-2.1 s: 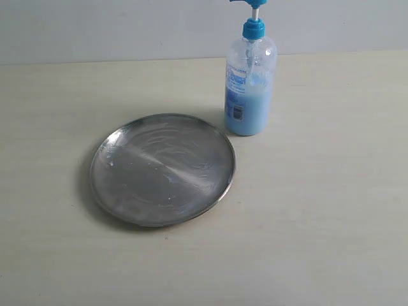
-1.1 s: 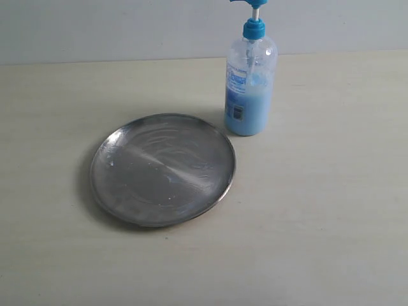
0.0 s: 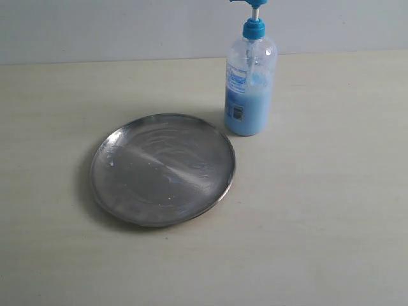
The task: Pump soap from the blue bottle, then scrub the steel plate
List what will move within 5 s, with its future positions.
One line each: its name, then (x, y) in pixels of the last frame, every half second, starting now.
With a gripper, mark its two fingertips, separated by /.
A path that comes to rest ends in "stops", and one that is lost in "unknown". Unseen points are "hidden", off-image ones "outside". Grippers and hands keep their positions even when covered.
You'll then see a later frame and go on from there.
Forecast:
robot's right gripper: outside outside (400, 37)/(401, 37) (356, 63)/(357, 63) (321, 91)/(321, 90) (300, 97)/(300, 97) (261, 111)/(307, 88) (249, 91)/(297, 73) (230, 81)/(272, 67) (221, 80)/(261, 69) (220, 81)/(253, 71)

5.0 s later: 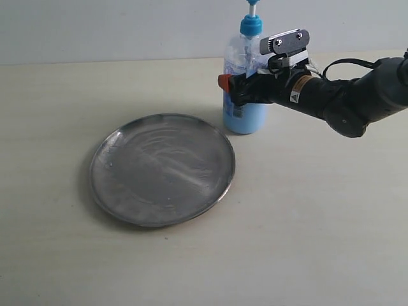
blue soap pump bottle: (247, 79) (237, 78) (225, 80) (215, 82) stops
robot's right gripper: (220, 81)/(253, 71) (212, 91)/(242, 66) (199, 102)/(224, 69) (196, 104)/(219, 68) stops

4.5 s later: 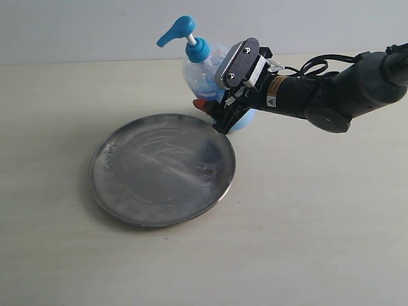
robot's left gripper: outside outside (130, 5)/(131, 5) outside outside (188, 9)/(188, 8) (189, 8)/(190, 8) (194, 10)/(195, 10) (196, 12)/(197, 12) (197, 17)/(198, 17) (198, 21)/(199, 21)

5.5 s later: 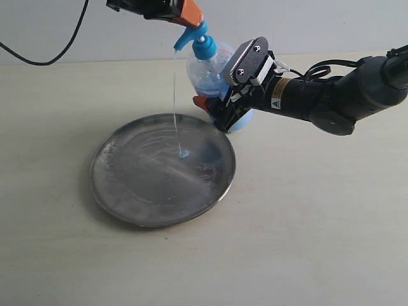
blue soap pump bottle: (218, 81) (218, 82) (210, 82) (226, 80) (238, 78) stops
robot's left gripper: (205, 32)/(206, 32) (205, 37)/(206, 37) outside outside outside outside outside outside (101, 13)/(102, 13) (87, 107)/(88, 107) outside
robot's right gripper: (192, 103)/(216, 70) (193, 100)/(218, 69) (188, 100)/(214, 69) (206, 86)/(237, 63) (211, 81)/(244, 67) (211, 78)/(243, 66) (208, 76)/(246, 62) (213, 60)/(255, 46) (242, 60)/(293, 42) (217, 89)/(258, 95) (276, 70)/(307, 51)

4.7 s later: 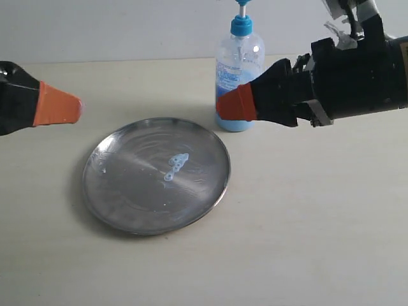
robot's left gripper: (72, 109)/(73, 109) outside outside outside (58, 144)/(59, 145) (112, 147)/(113, 147) (153, 150)/(154, 150) (180, 172)/(181, 173) (175, 183)/(176, 183) (184, 171)/(184, 171) (193, 158)/(193, 158)
robot's right gripper: (213, 103)/(240, 106) (387, 68)/outside (373, 166)/(390, 157) outside outside outside outside stops

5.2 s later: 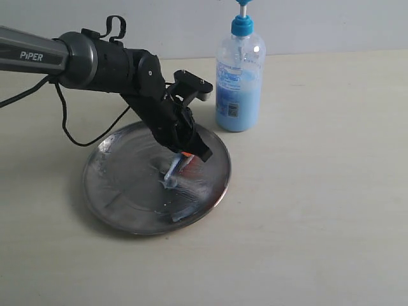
robot's left gripper: (196, 153)/(196, 153) (168, 163)/(168, 163) (184, 162)/(185, 162) (177, 157)/(177, 157) (153, 163)/(154, 164) (184, 176)/(185, 176) (201, 160)/(202, 160) (174, 153)/(174, 153) (160, 163)/(160, 163) (187, 180)/(187, 181) (160, 175)/(160, 175)

